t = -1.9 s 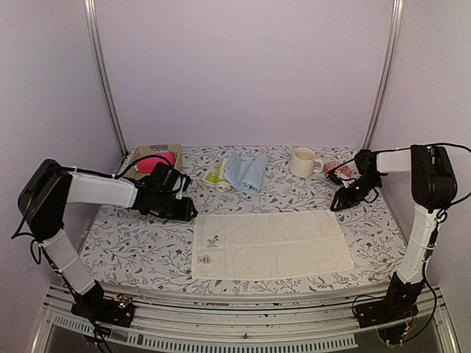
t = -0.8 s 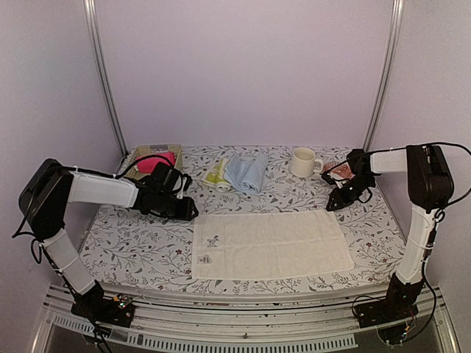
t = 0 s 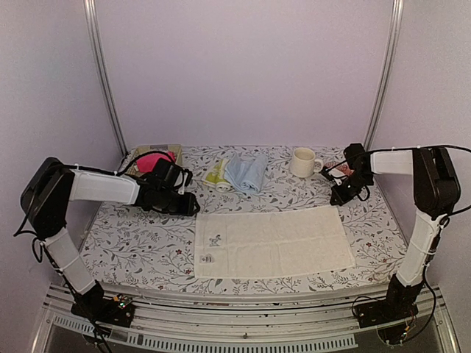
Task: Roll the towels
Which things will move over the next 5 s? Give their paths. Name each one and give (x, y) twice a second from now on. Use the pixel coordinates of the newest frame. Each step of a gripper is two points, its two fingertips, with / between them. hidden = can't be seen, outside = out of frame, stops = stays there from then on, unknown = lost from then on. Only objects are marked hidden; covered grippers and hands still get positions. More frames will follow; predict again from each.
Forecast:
cream towel: (272, 243) (273, 242) (273, 242) (273, 242) (272, 227) (272, 221) (273, 227) (276, 234) stops
robot's left gripper: (190, 209)/(199, 209) (195, 206)/(205, 206) (196, 213)/(204, 213) (200, 214)/(200, 214) (198, 185)/(198, 185) (198, 190)/(198, 190) (204, 212)/(204, 212) (202, 226)/(202, 226) (205, 229)/(205, 229) (202, 237)/(204, 238) (196, 219)/(206, 223)
robot's right gripper: (333, 202)/(333, 202) (332, 201)/(332, 201) (332, 202)/(332, 202) (331, 204)/(332, 204) (335, 178)/(335, 178) (334, 192)/(335, 192) (341, 201)/(342, 201) (350, 215)/(350, 214) (353, 223)/(353, 222) (351, 230)/(353, 228) (349, 217)/(355, 209)

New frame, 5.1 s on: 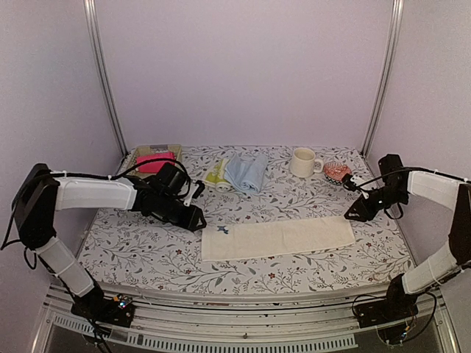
robot's left gripper: (196, 223)/(205, 226) (198, 228)/(206, 229) (204, 225)/(204, 225) (201, 222)/(201, 222) (193, 208)/(199, 207) (216, 223)/(217, 223) (210, 239)/(211, 239) (219, 253)/(219, 253) (227, 266)/(230, 267) (226, 265)/(230, 266) (225, 262)/(229, 263)
robot's right gripper: (346, 216)/(351, 210) (341, 216)/(346, 213) (339, 219)/(342, 217) (339, 218)/(343, 217) (343, 182)/(348, 179) (344, 197)/(350, 193) (344, 234)/(347, 232) (344, 223)/(348, 221) (347, 215)/(352, 212) stops

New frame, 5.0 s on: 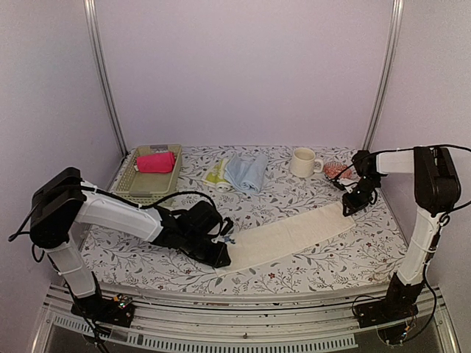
cream towel: (285, 238) (286, 237) (291, 233) (300, 229) (292, 231) (279, 238) (277, 241) (275, 241) (274, 240) stops
robot's left gripper: (225, 262)/(229, 263) (221, 254)/(228, 257) (217, 242)/(226, 246) (211, 238)/(221, 242) (211, 234)/(221, 238) (224, 249)/(227, 249) (229, 255)/(229, 255) (233, 254)/(233, 254) (237, 254)/(237, 254) (237, 254)/(237, 254) (233, 254)/(233, 254)
robot's right gripper: (346, 215)/(351, 212) (347, 213)/(348, 213) (354, 207)/(354, 207) (361, 186)/(361, 186) (333, 199)/(333, 199) (295, 219)/(295, 219) (272, 228)/(272, 229) (259, 234)/(259, 234) (251, 236)/(252, 236) (246, 236)/(246, 236) (244, 238)/(249, 238)

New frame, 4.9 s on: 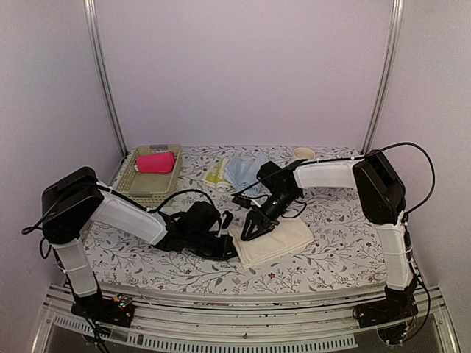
cream towel: (272, 240) (272, 239) (272, 239) (269, 238) (238, 234) (242, 234) (247, 234) (251, 236) (255, 240) (259, 242) (261, 241)
robot's left gripper: (236, 253)/(236, 253) (229, 224)/(234, 225) (251, 225)/(253, 225) (238, 237)/(238, 237) (231, 207)/(232, 207) (222, 209)/(224, 210) (233, 215)/(235, 215) (260, 219)/(263, 220) (251, 235)/(253, 236) (246, 273)/(247, 274) (258, 274)/(260, 277)
robot's right gripper: (243, 239)/(248, 239) (268, 161)/(274, 156) (281, 196)/(284, 192) (293, 223)/(296, 219) (283, 269)/(283, 263) (288, 233)/(288, 228) (290, 230)/(291, 225) (291, 228)/(292, 222) (278, 216)/(280, 214) (270, 222)/(271, 221) (272, 221)/(274, 220)

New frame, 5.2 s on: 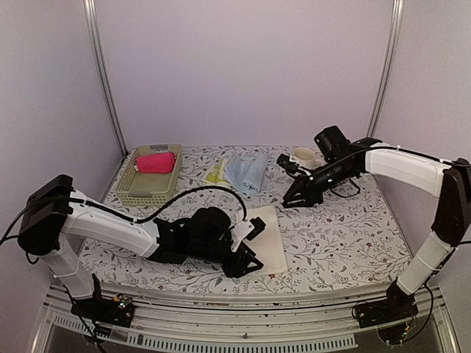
robot's left gripper: (255, 257)/(262, 267) (239, 224)/(251, 238) (232, 230)/(244, 242) (231, 233)/(243, 245) (228, 235)/(240, 246) (227, 252)/(234, 266) (257, 266)/(262, 283) (267, 272)/(269, 282) (269, 277)/(269, 277) (267, 280)/(267, 281) (260, 277)/(260, 278)
robot's right gripper: (284, 205)/(285, 199) (291, 228)/(290, 218) (280, 270)/(277, 261) (277, 275)/(275, 265) (276, 272)/(276, 269) (278, 271)/(278, 270) (283, 273)/(283, 273) (284, 275)/(284, 275) (284, 275)/(284, 274) (277, 248)/(276, 245) (274, 249)/(275, 246)

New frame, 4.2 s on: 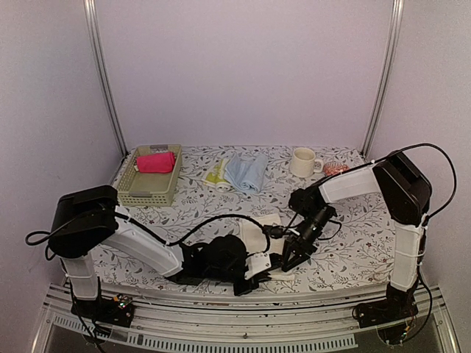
robot's left gripper: (269, 277)/(269, 278) (264, 278)/(264, 279) (258, 277)/(258, 277) (273, 272)/(273, 272) (272, 271)/(272, 271) (270, 271)/(271, 271) (242, 267)/(246, 271) (242, 286)/(245, 297) (263, 277)/(265, 290) (267, 282)/(267, 283) (272, 276)/(272, 277)
robot's right gripper: (284, 269)/(282, 266) (275, 250)/(275, 248) (274, 242)/(275, 239) (294, 263)/(292, 253) (286, 279)/(283, 268) (282, 275)/(280, 267) (277, 281)/(276, 279) (277, 281)/(276, 280) (278, 282)/(277, 282) (280, 282)/(279, 281) (297, 262)/(295, 255)

